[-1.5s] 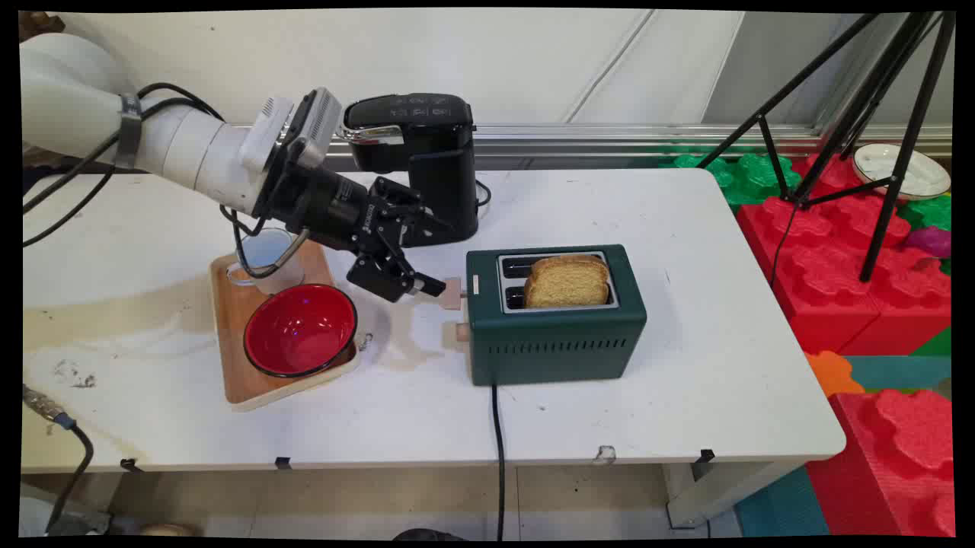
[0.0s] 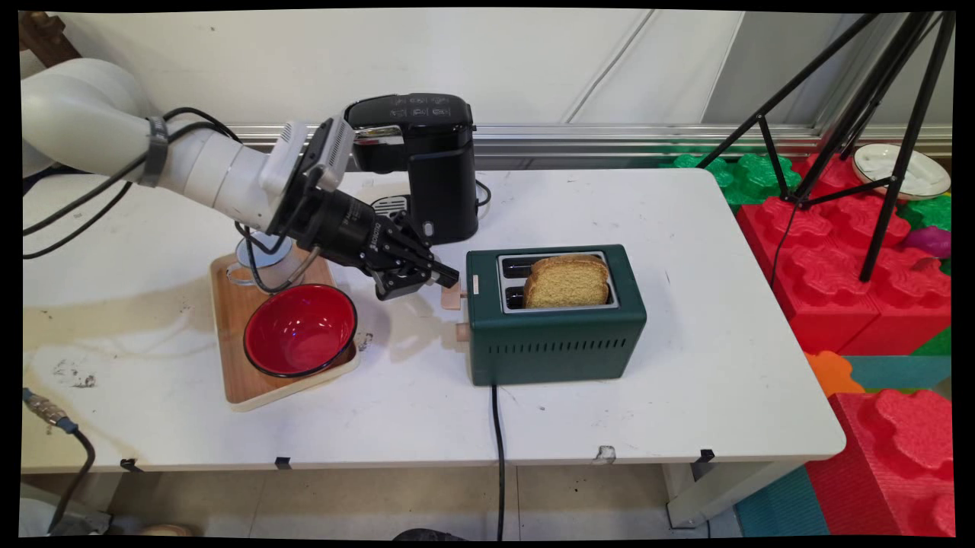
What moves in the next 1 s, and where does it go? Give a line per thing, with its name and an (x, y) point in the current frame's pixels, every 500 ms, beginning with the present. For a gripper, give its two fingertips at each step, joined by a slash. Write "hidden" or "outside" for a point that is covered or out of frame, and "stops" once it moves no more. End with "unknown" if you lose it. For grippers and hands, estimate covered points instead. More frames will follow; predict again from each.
black robot gripper: (452, 282)/(456, 276) (457, 290)/(460, 284) (454, 301)/(459, 294)

